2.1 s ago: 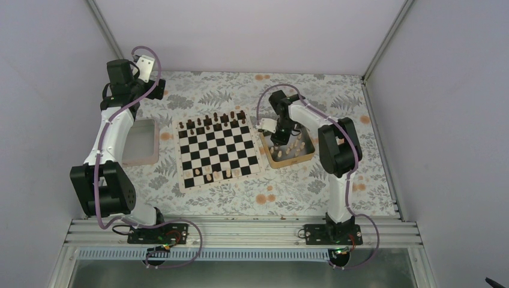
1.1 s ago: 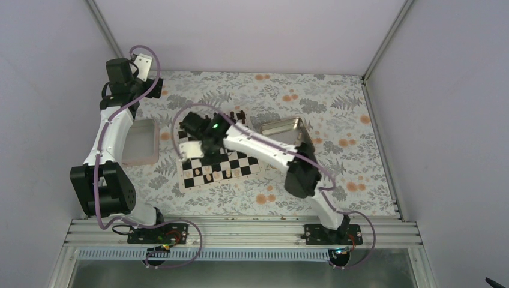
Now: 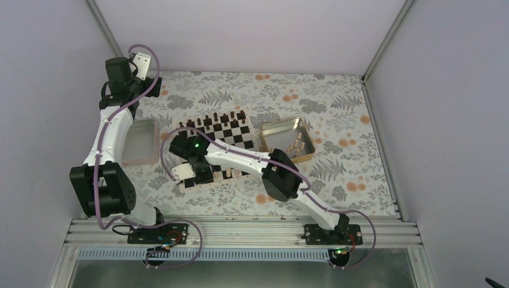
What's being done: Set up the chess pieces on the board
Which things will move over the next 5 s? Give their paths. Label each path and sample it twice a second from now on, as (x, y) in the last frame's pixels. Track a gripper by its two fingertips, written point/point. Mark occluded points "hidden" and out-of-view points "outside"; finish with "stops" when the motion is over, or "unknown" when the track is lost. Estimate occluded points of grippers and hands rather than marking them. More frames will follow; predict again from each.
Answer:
robot's left gripper: (131, 70)/(158, 78) (133, 70)/(159, 78) (133, 70)/(160, 78) (132, 71)/(159, 79) (116, 76)/(143, 81) (116, 80)/(143, 85) stops
robot's right gripper: (200, 180)/(199, 177) (199, 181)/(198, 177) (199, 182)/(197, 176) (215, 150)/(214, 142) (278, 135)/(280, 129) (296, 136)/(300, 130) (296, 140)/(300, 134) (296, 143)/(299, 138) (296, 144)/(298, 139) (296, 137)/(298, 132) (297, 139)/(299, 135)

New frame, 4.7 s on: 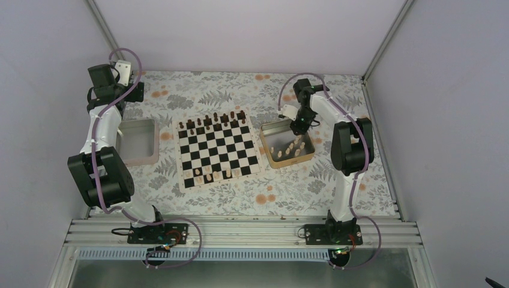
robot's right gripper: (296, 134)/(299, 130) (297, 142)/(300, 137) (296, 141)/(298, 137) (297, 137)/(297, 135) (257, 119)/(257, 117) (199, 161)/(198, 159) (188, 177)/(188, 175) (188, 179)/(188, 177) (191, 182)/(190, 181) stops

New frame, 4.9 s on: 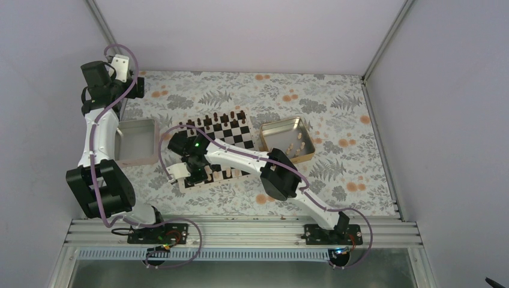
robot's right gripper: (191, 183)/(189, 179) (188, 171)/(187, 166) (278, 112)/(280, 107) (298, 134)/(301, 129) (302, 152)/(305, 145) (298, 151)/(300, 145) (297, 153)/(299, 148) (296, 146)/(297, 145) (261, 145)/(261, 143) (247, 162)/(247, 160) (246, 167)/(246, 165)

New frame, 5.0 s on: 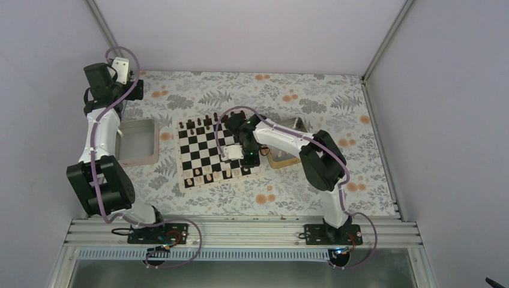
robot's right gripper: (247, 168)/(246, 165) (247, 170)/(247, 167) (247, 172)/(247, 165) (273, 145)/(274, 136) (298, 145)/(301, 138) (300, 145)/(303, 138) (302, 148)/(305, 141) (303, 143)/(304, 141) (287, 139)/(287, 136) (260, 154)/(260, 152) (254, 168)/(254, 165)

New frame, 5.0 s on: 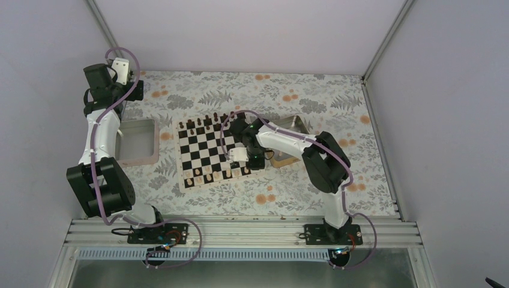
robot's right gripper: (254, 168)/(254, 166) (254, 171)/(254, 168) (256, 170)/(256, 167) (256, 168)/(256, 165) (258, 165)/(258, 163) (257, 166)/(257, 164) (256, 168)/(256, 165) (256, 167)/(256, 158) (282, 134)/(285, 125) (276, 147)/(277, 139) (273, 150)/(273, 143)

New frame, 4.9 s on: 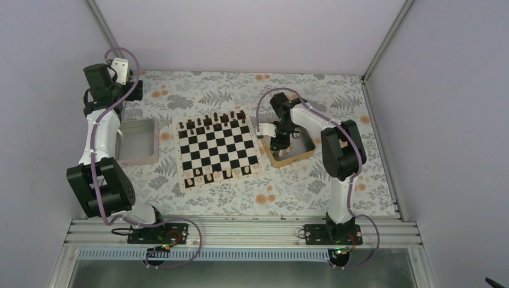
robot's right gripper: (273, 150)/(274, 142) (272, 148)/(273, 146) (276, 135)/(277, 133) (242, 140)/(242, 138) (225, 153)/(224, 150) (216, 160)/(215, 158) (217, 168)/(216, 165) (217, 168)/(216, 165) (218, 169)/(216, 166) (218, 169)/(216, 164) (220, 162)/(218, 157)

